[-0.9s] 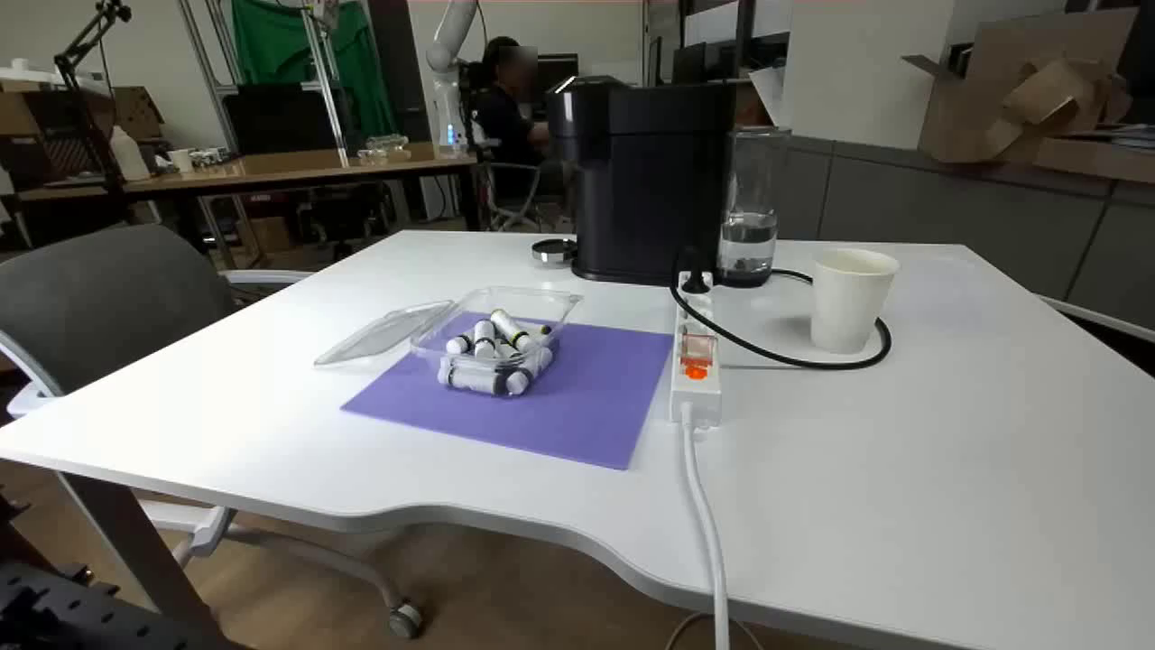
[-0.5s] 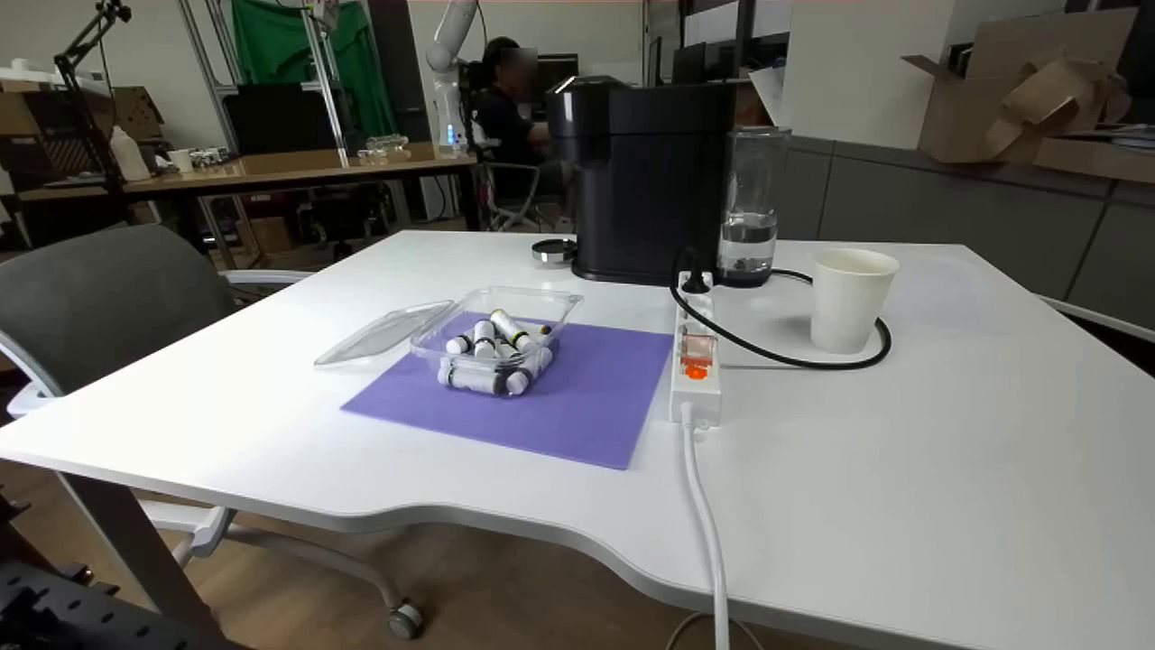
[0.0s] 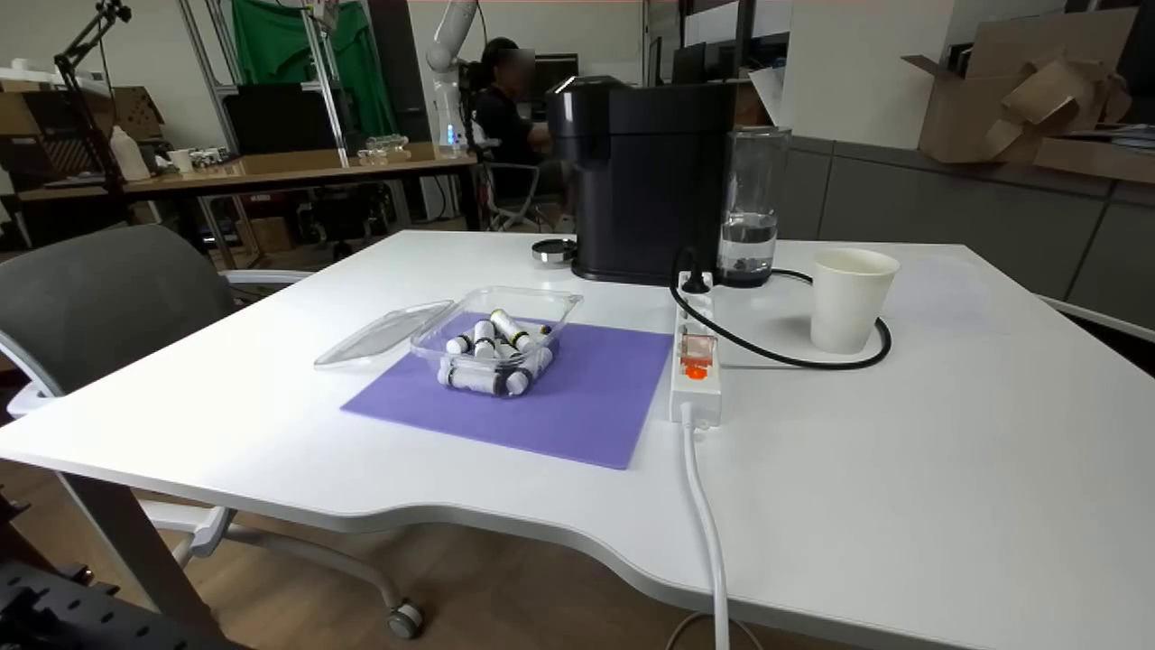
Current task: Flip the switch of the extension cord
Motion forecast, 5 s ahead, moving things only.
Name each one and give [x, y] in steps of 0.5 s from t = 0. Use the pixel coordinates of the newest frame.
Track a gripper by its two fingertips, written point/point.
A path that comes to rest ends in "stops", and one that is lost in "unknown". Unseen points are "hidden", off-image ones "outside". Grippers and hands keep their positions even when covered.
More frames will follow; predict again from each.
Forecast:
black two-finger gripper: outside outside [583, 112]/[700, 85] [605, 188]/[705, 177] [654, 241]/[703, 238] [692, 275]/[700, 275] [690, 287]/[697, 287] [686, 303]/[693, 303] [686, 336]/[695, 336] [687, 351]/[696, 351] [689, 359]/[698, 359]

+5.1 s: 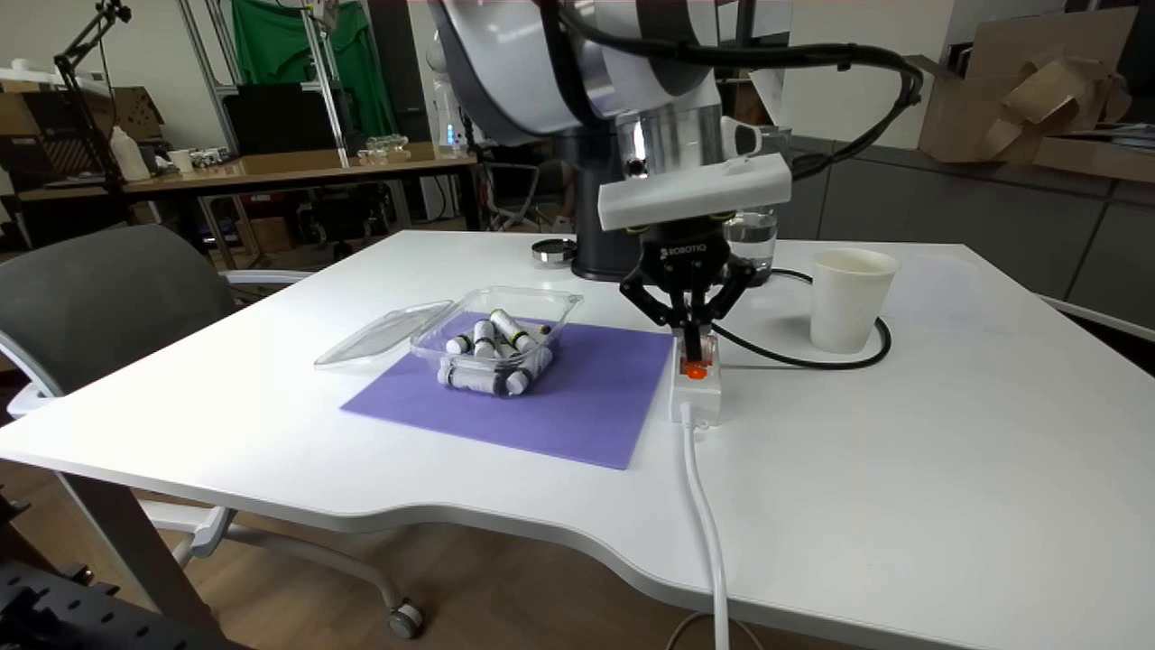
black two-finger gripper: [689, 361]/[698, 361] [689, 366]/[698, 366] [689, 367]/[698, 367] [688, 367]/[698, 367] [688, 369]/[697, 369] [689, 371]/[698, 371] [690, 367]/[699, 367] [689, 356]/[698, 356] [687, 345]/[696, 344] [661, 326]/[694, 322] [608, 297]/[694, 288]

